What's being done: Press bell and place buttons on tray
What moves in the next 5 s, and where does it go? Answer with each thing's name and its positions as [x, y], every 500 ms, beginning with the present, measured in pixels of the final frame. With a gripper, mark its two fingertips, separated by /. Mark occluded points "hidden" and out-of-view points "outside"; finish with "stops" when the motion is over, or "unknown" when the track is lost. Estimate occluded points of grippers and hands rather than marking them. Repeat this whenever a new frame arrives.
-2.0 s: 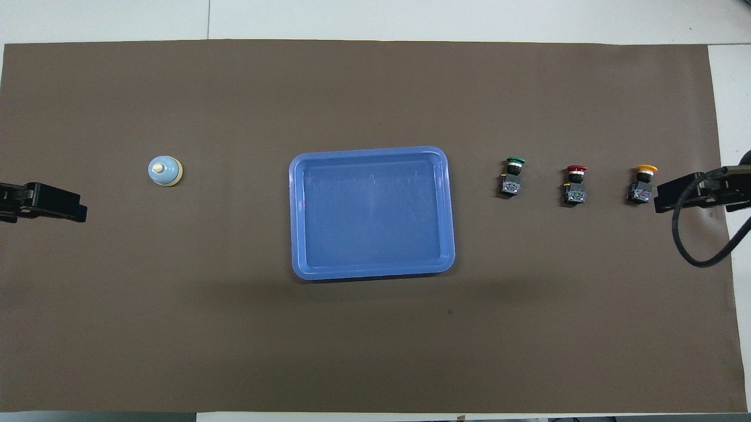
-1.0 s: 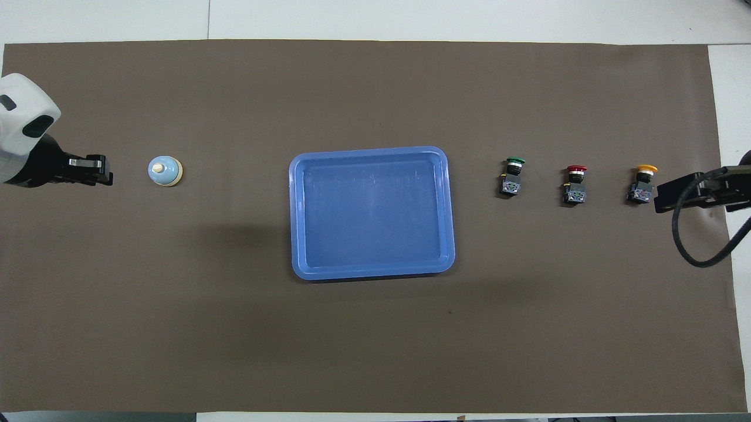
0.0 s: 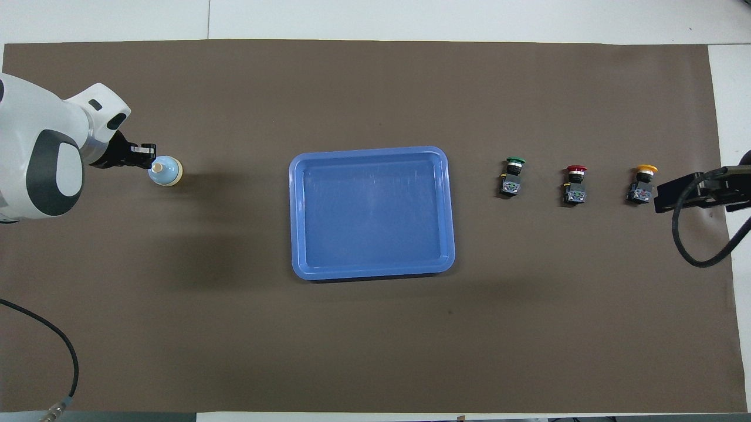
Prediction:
green push button: [512, 177] [512, 177] [512, 177] [512, 177] [512, 177] [512, 177] [512, 177] [512, 177] [512, 177] [512, 177] [492, 175]
robot's left gripper: [145, 161]/[144, 161] [147, 162]/[147, 162] [151, 166]/[151, 166] [127, 166]/[117, 167] [76, 191]/[16, 197] [70, 202]/[6, 207] [84, 199]/[22, 202] [87, 202]/[25, 202] [81, 202]/[19, 203] stops
robot's right gripper: [729, 203]/[661, 204] [729, 203]/[661, 204] [727, 207]/[659, 208] [724, 207]/[657, 209] [702, 204]/[638, 207] [624, 203]/[569, 201] [559, 185]/[515, 181] [533, 184]/[493, 179] [526, 183]/[490, 179] [517, 178]/[501, 176] [514, 175]/[496, 173]

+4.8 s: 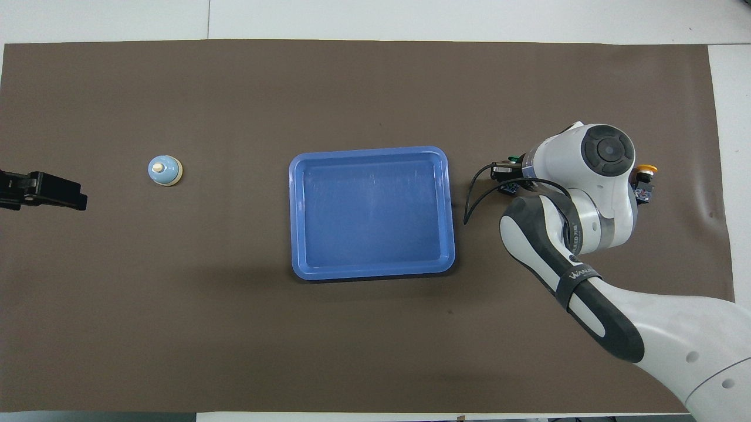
green push button: [510, 176] [462, 173] hidden hidden hidden [413, 218] [413, 218] [413, 218] [413, 218] [413, 218] hidden
red push button: hidden hidden [575, 185] [575, 185] hidden hidden [575, 185] [575, 185] [571, 180] [512, 174] hidden
robot's right gripper: [517, 178]/[501, 176] [465, 180]/[447, 179] [418, 213]/[400, 214] [420, 218]/[402, 218] [452, 207]/[410, 205] [558, 172]/[512, 165] [600, 181]/[557, 177] [592, 185]/[558, 181] [581, 183]/[563, 181] [542, 165]/[522, 163] [417, 195]/[397, 193]

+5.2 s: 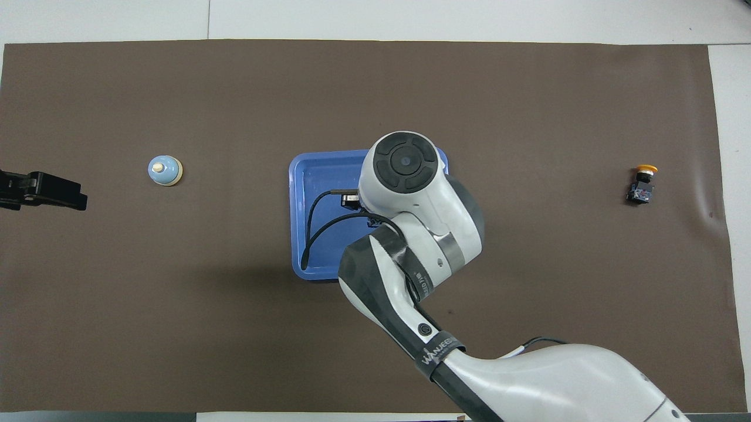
yellow push button: [642, 184] [642, 184] [642, 184] [642, 184] [642, 184] hidden [642, 184] [642, 184] [642, 184] [635, 184] [601, 168]
robot's right gripper: [392, 206]/[371, 205] [371, 219]/[352, 218] [377, 219]/[359, 219] [386, 219]/[351, 217] [456, 188]/[411, 180] [614, 159]/[566, 152] [662, 183]/[617, 173] [669, 187]/[628, 177] [653, 187]/[626, 180] [648, 191]/[629, 186] [617, 171]/[597, 167]

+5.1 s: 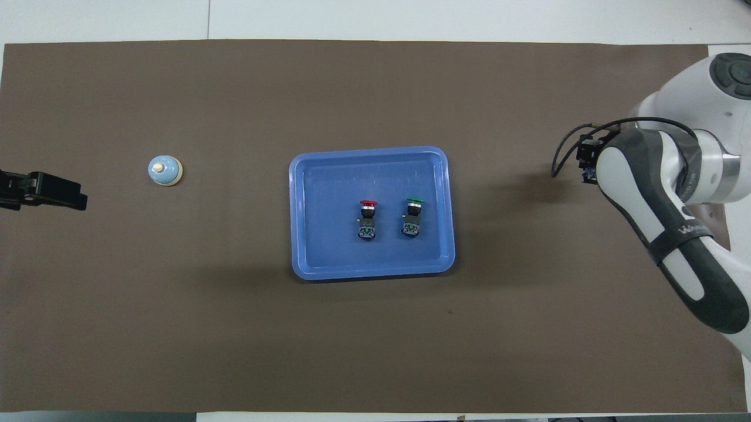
yellow push button: [595, 165] [451, 165] hidden hidden hidden hidden [325, 232] stops
robot's right gripper: [601, 166]/[581, 161] [461, 176]/[441, 171] [360, 222]/[340, 219] [339, 224]/[319, 221] [338, 232]/[318, 229] [347, 236]/[306, 228] [412, 196]/[368, 178] [559, 164]/[505, 151] [673, 175]/[614, 171] [749, 200]/[677, 204] [746, 202]/[675, 205]

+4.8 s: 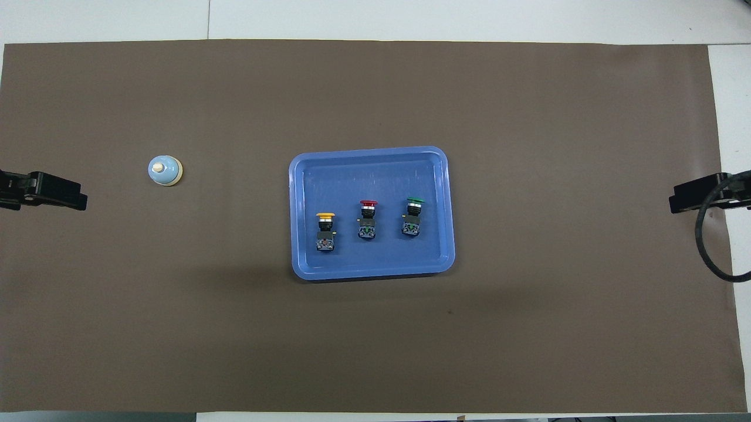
robot's left gripper: [76, 202]/[13, 203] [76, 202]/[13, 203] [76, 202]/[13, 203] [76, 202]/[13, 203] [83, 186]/[67, 187] [134, 164]/[133, 164] [143, 161]/[143, 161] [147, 160]/[146, 160] [155, 166]/[155, 166] [151, 166]/[150, 166] [100, 172]/[67, 174]

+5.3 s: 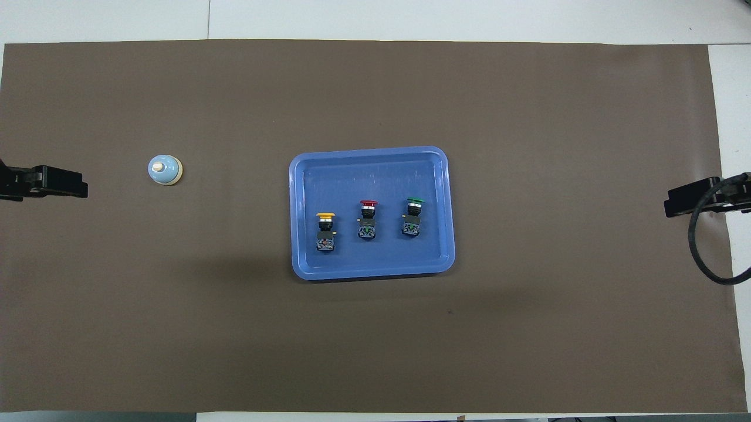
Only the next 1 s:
robot's left gripper: [79, 187]/[18, 191] [71, 199]/[6, 203] [85, 192]/[23, 195]

